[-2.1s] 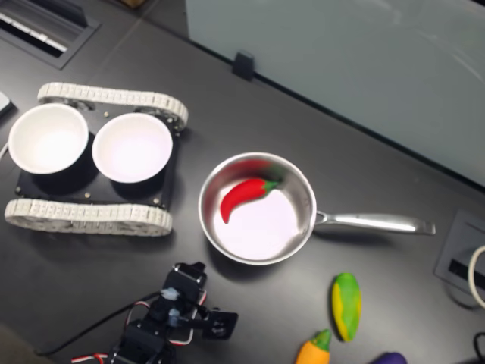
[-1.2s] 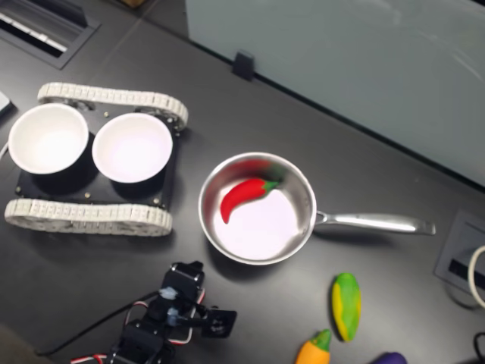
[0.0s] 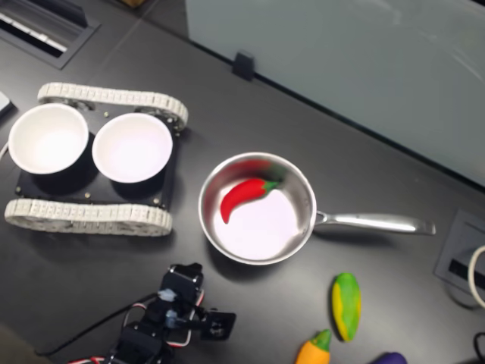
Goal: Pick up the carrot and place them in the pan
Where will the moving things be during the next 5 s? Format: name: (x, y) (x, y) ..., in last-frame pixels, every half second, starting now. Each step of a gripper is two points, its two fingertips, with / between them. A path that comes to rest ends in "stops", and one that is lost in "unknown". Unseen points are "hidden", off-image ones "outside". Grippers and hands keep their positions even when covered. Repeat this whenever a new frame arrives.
robot's right gripper: (204, 263)/(203, 265) (210, 265)/(209, 266) (225, 258)/(224, 259) (248, 252)/(247, 254) (292, 252)/(280, 261) (333, 273)/(297, 289) (346, 309)/(296, 328) (345, 334)/(282, 356) (342, 351)/outside (342, 362)/outside outside

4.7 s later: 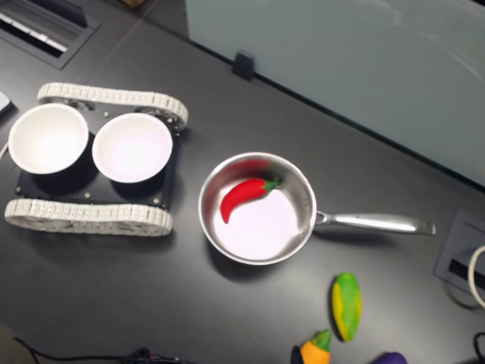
orange toy carrot: (311, 359) (311, 359) (311, 359) (311, 359) (313, 360) (315, 361) (314, 362) (322, 354) (343, 334) (350, 299) (314, 242)
robot's right gripper: outside (342, 358)/outside (340, 349)/outside (337, 354)/outside (332, 356)/outside (327, 358)/outside outside (298, 354)/(294, 356) (332, 321)/(328, 322) (350, 295)/(345, 296) (324, 227)/(321, 229)

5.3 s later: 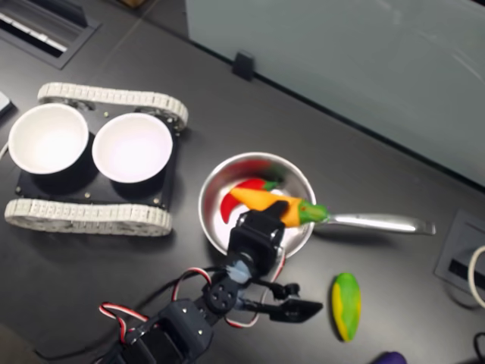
orange toy carrot: (279, 207) (267, 201) (271, 210) (261, 208) (256, 206) (257, 210) stops
robot's right gripper: (287, 194)/(285, 196) (279, 192)/(276, 194) (279, 205)/(276, 207) (267, 204)/(265, 206) (283, 189)/(256, 211) (287, 179)/(253, 209) (263, 184)/(237, 209) (236, 189)/(217, 211) (211, 212)/(206, 217) (203, 231)/(202, 232) (212, 247)/(211, 248)

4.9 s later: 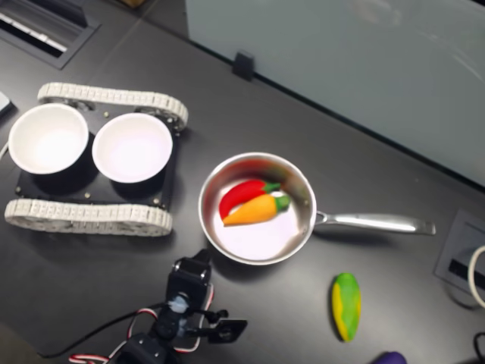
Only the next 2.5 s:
robot's right gripper: (211, 244)/(210, 245) (214, 255)/(213, 256) stops

